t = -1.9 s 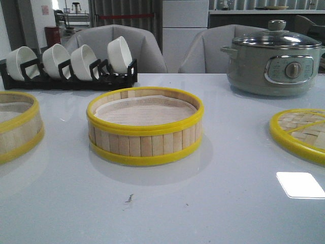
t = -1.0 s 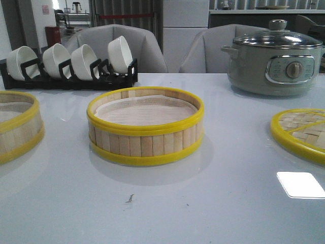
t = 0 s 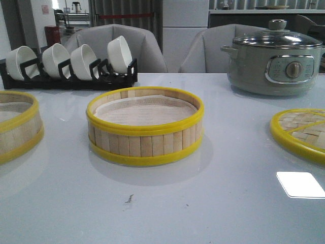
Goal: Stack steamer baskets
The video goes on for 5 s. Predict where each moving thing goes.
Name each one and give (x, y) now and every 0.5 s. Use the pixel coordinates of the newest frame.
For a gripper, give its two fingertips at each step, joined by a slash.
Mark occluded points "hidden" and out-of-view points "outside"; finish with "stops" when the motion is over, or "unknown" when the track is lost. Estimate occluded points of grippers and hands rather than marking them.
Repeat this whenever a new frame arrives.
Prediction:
yellow-rimmed bamboo steamer basket: (15, 126) (15, 126) (15, 126) (15, 126) (15, 126) (15, 126) (17, 126) (43, 106) (94, 85) (139, 95) (141, 95)
left gripper: outside outside outside outside outside (22, 114)/(48, 115) (28, 120)/(48, 122) (72, 95)/(81, 95) (141, 73)/(151, 73) (190, 97)/(200, 98) (192, 97)/(202, 97)

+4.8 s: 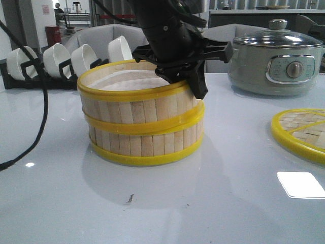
left gripper: (191, 97)/(202, 97) (193, 97)/(203, 97) (196, 98)/(206, 99) (194, 78)/(221, 82) outside outside outside outside outside outside outside

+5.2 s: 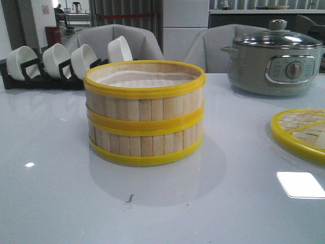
yellow-rimmed woven steamer lid: (306, 135) (306, 135) (306, 135) (306, 135) (306, 135) (306, 135) (291, 81) (230, 36) (154, 47) (139, 62) (140, 64)
right gripper: outside outside outside (324, 105)/(324, 106) (324, 112)/(324, 114) (324, 117)/(324, 118) (299, 62)/(308, 62) outside (135, 40)/(150, 39) (136, 40)/(150, 39) (136, 43)/(151, 42)

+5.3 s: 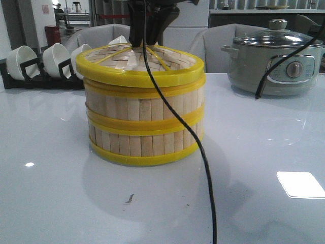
yellow-rimmed woven steamer lid: (140, 66) (141, 67) (142, 67) (143, 69) stops
right gripper: (136, 46)/(150, 45) (136, 48)/(151, 47) (138, 48)/(152, 47) (134, 45)/(154, 44) (130, 43)/(157, 42) outside outside outside outside outside outside

